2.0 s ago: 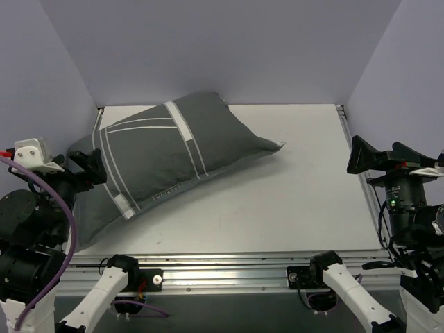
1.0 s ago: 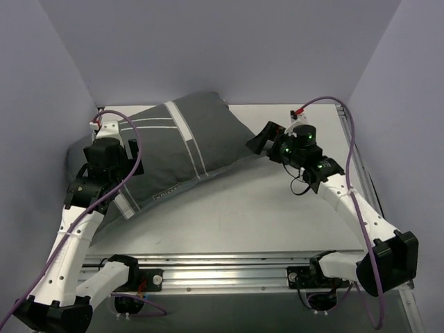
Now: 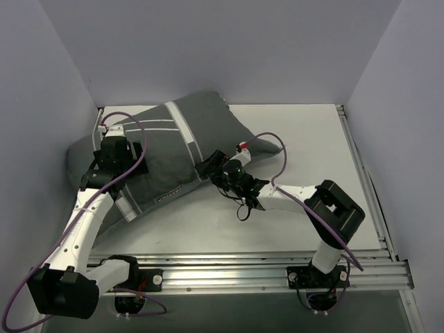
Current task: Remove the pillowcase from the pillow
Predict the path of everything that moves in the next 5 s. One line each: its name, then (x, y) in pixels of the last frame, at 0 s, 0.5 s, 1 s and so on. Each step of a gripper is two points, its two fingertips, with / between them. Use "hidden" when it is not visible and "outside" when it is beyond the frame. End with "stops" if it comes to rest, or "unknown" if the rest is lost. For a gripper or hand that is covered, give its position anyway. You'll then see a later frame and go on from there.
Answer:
grey-blue striped pillowcase: (164, 160) (169, 165) (203, 171) (229, 182) (234, 191) (236, 197) (238, 194) (243, 192) (248, 196) (248, 199) (248, 200)
robot's left gripper: (117, 171)/(141, 165) (126, 177)/(150, 171) (125, 160)/(150, 153) (171, 164)/(191, 158) (181, 195)/(201, 190) (181, 174)/(203, 168) (190, 186)/(210, 180) (215, 168)/(235, 162) (204, 181)/(223, 174) (170, 189)/(190, 182) (187, 122)/(208, 117)
robot's right gripper: (195, 167)/(210, 176) (208, 171)/(208, 171) (271, 159)/(274, 161) (268, 151)/(283, 160) (256, 157)/(273, 163) (276, 143)/(296, 151) (254, 161)/(257, 162) (262, 118)/(262, 118) (217, 160)/(220, 160) (217, 151)/(239, 148) (248, 182)/(272, 184)

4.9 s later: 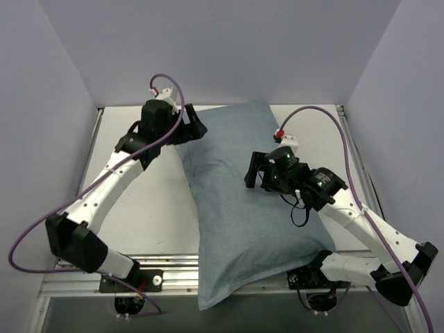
grey-blue striped pillowcase: (248, 200) (248, 199) (238, 178) (244, 179) (250, 179) (251, 180) (255, 178) (267, 177) (273, 177) stops
robot's left gripper: (185, 134)/(206, 129) (202, 126)/(221, 125) (186, 171)/(205, 167) (168, 172)/(190, 169) (171, 190)/(191, 183) (169, 193)/(188, 187) (176, 192)/(185, 189) (178, 192)/(179, 191) (173, 177)/(193, 171) (202, 171)/(224, 170) (179, 193)/(192, 188)
robot's right gripper: (246, 179)/(270, 181) (248, 190)/(271, 194) (256, 151)/(276, 157) (244, 140)/(267, 141) (249, 178)/(272, 181) (225, 166)/(251, 164) (199, 171)/(223, 165) (271, 159)/(291, 163) (269, 159)/(288, 162) (266, 159)/(285, 162) (264, 161)/(283, 163)

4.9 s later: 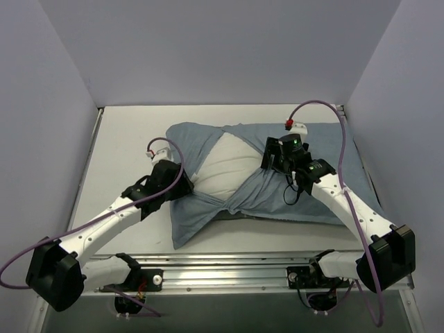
grey-blue striped pillowcase: (272, 178) (271, 178) (271, 178) (270, 178) (272, 175) (297, 163) (292, 163) (287, 165) (284, 168) stops
white pillow: (268, 173) (267, 173) (267, 173) (267, 174) (270, 172) (293, 159) (289, 160) (284, 162) (281, 165) stops
robot's left gripper: (178, 190)/(192, 185) (194, 190)/(198, 188) (196, 189)/(199, 188) (195, 192)/(197, 191) (191, 194)/(194, 193) (188, 204)/(189, 203) (199, 174)/(220, 169) (213, 173)/(225, 170) (207, 191)/(210, 190) (212, 195)/(213, 194) (215, 196)/(216, 196)
robot's right gripper: (265, 160)/(284, 163) (256, 158)/(278, 158) (201, 173)/(224, 161) (205, 197)/(227, 185) (218, 182)/(218, 182) (247, 151)/(248, 151) (243, 159)/(244, 159) (236, 164)/(236, 163) (239, 168)/(240, 168) (232, 171)/(234, 171) (205, 177)/(219, 172)

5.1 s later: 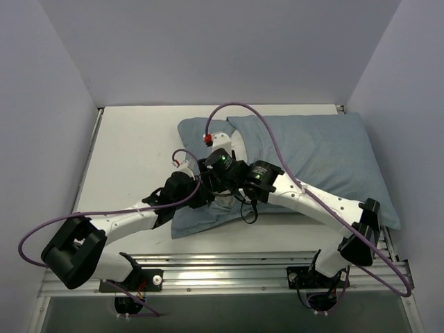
grey-blue striped pillowcase: (283, 169) (283, 169) (282, 169) (283, 167) (285, 165) (282, 160) (280, 164) (273, 168) (274, 169) (278, 168) (279, 166)
robot's left gripper: (215, 196)/(216, 196) (215, 197)/(215, 197) (212, 198)/(213, 198) (213, 195)/(213, 195) (216, 191)/(217, 191) (213, 188)/(213, 188) (209, 192)/(209, 192) (202, 199)/(202, 198) (209, 198)/(209, 198) (216, 198)/(216, 198) (217, 197)/(217, 197)
robot's right gripper: (206, 182)/(219, 178) (217, 198)/(238, 196) (218, 197)/(231, 197) (228, 190)/(228, 190) (229, 180)/(229, 180) (226, 165)/(226, 166) (231, 160)/(232, 160) (229, 167)/(232, 167) (203, 196)/(223, 179) (207, 197)/(224, 178) (217, 190)/(225, 182)

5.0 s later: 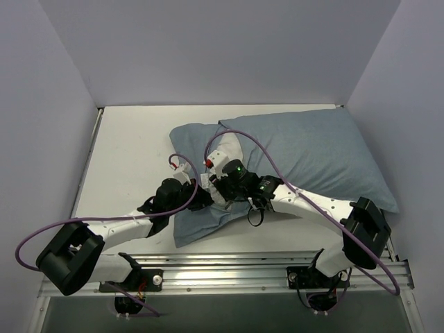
grey-blue striped pillowcase: (280, 166) (282, 165) (278, 166) (279, 170) (282, 172) (283, 173) (283, 174) (283, 174) (284, 174) stops
white pillow: (280, 164) (282, 163) (280, 162) (284, 166) (286, 167) (288, 168) (288, 169) (288, 169) (290, 169) stops
robot's left gripper: (217, 197)/(217, 197) (216, 193)/(216, 193) (212, 190)/(212, 190) (190, 189)/(207, 185) (203, 168)/(216, 167) (198, 180)/(204, 177) (208, 179)/(210, 178) (211, 181)/(213, 180) (210, 187)/(211, 186) (203, 177)/(203, 177) (186, 174)/(201, 170)
robot's right gripper: (219, 188)/(223, 184) (230, 176)/(230, 176) (236, 170)/(236, 170) (241, 191)/(241, 191) (242, 193)/(242, 193) (252, 194)/(252, 194) (235, 181)/(253, 171) (208, 188)/(228, 171) (230, 183)/(231, 183) (246, 175)/(247, 175) (243, 184)/(244, 184)

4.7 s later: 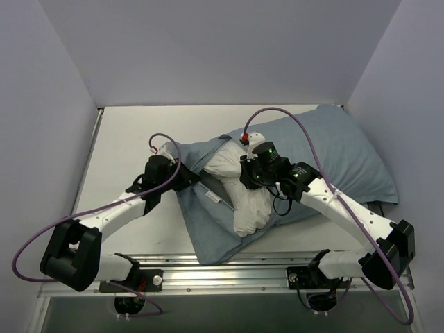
grey-blue striped pillowcase: (284, 176) (287, 178) (290, 180) (293, 179) (297, 178) (294, 180) (288, 178) (288, 178) (286, 176) stops
white pillow: (289, 171) (291, 174) (293, 176) (294, 174) (295, 173) (288, 175) (282, 179) (281, 181) (280, 181) (276, 181) (263, 187)
robot's left gripper: (196, 177)/(199, 175) (189, 149)/(209, 152) (202, 160)/(219, 165) (194, 172)/(200, 171) (202, 180)/(207, 178) (199, 173)/(210, 165) (159, 159)/(178, 151) (197, 169)/(216, 168) (207, 177)/(216, 176) (213, 176)/(213, 176) (193, 181)/(193, 181)
robot's right gripper: (243, 179)/(243, 179) (246, 191)/(246, 190) (244, 191)/(245, 191) (251, 180)/(252, 180) (264, 175)/(265, 175) (238, 179)/(238, 179) (245, 166)/(265, 160) (279, 171)/(302, 176) (247, 162)/(270, 160) (216, 165)/(234, 157) (250, 144)/(250, 144)

